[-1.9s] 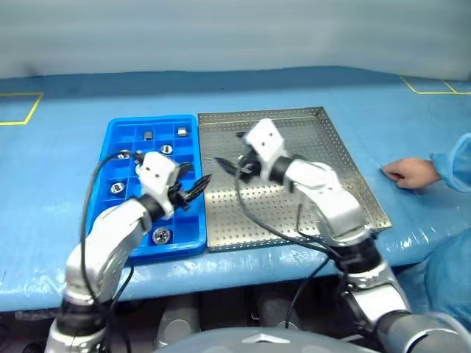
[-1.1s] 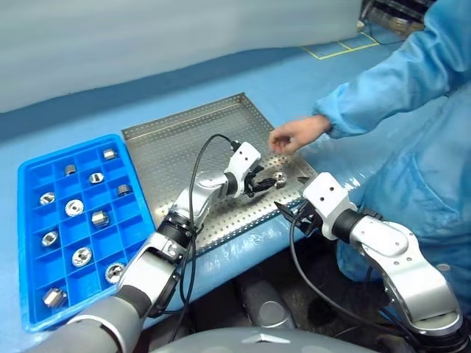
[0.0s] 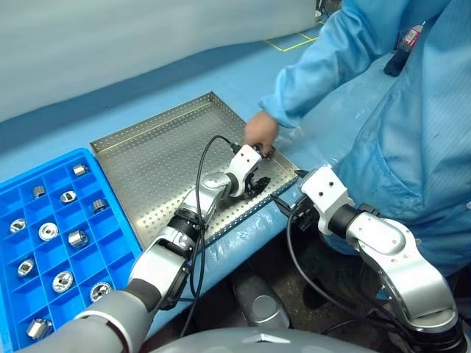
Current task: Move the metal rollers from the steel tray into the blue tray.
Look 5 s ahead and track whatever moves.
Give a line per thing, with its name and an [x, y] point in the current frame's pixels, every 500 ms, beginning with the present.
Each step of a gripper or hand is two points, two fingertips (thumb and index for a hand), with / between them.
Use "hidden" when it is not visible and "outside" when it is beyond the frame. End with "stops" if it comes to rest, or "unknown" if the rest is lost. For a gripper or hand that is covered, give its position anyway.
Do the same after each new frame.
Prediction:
metal roller: [265, 152] hidden [205, 193] [213, 189] [231, 192] [240, 191] [239, 187] [224, 187] [195, 192] [166, 196] [175, 202]
metal roller: [63, 282] [69, 274] hidden [23, 174] [209, 172] [301, 175] [302, 175] [305, 177] [310, 180] stops
left gripper: [260, 168]/[271, 179] [235, 171]/[248, 183] [210, 165]/[227, 174] [182, 164]/[200, 175] [159, 171]/[178, 181] [151, 175]/[171, 185] [148, 179]/[168, 188] [133, 189]/[151, 196] [111, 198]/[131, 203] [90, 208]/[110, 210] [151, 179]/[170, 185]
right gripper: [294, 171]/[271, 195] [286, 165]/[263, 189] [270, 160]/[249, 182] [246, 163]/[226, 181] [233, 169]/[215, 187] [235, 174]/[218, 191] [240, 179]/[224, 192] [227, 180]/[212, 192] [199, 185]/[184, 199] [171, 189]/[156, 206] [216, 177]/[201, 196]
human hand: [264, 155]/[252, 151] [171, 171]/[158, 171] [59, 272]/[44, 270] [32, 194]/[21, 185] [213, 169]/[205, 164] [346, 196]/[344, 189] [394, 245]/[393, 229] [392, 248]/[386, 231] outside outside outside

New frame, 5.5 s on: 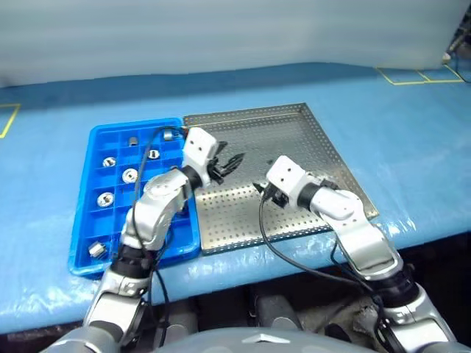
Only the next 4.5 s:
metal roller: [181, 208] [144, 225] [120, 242] [119, 243] [120, 242] hidden [169, 214] [187, 207] stops
metal roller: [309, 179] [265, 166] [249, 166] [241, 164] [241, 164] [207, 140] [119, 182] [104, 207] hidden hidden
left gripper: [227, 142]/[245, 153] [254, 156]/[265, 163] [255, 157]/[268, 162] [246, 154]/[255, 157] [243, 158]/[251, 163] [206, 136]/[220, 141] [116, 174]/[139, 181] [99, 200]/[122, 203] [118, 188]/[141, 196] [136, 176]/[159, 188]
right gripper: [268, 162]/[252, 183] [266, 176]/[250, 197] [273, 174]/[255, 194] [272, 174]/[255, 193] [270, 171]/[252, 190] [254, 169]/[235, 186] [208, 187]/[198, 213] [207, 185]/[197, 210] [217, 176]/[206, 199] [227, 166]/[215, 188]

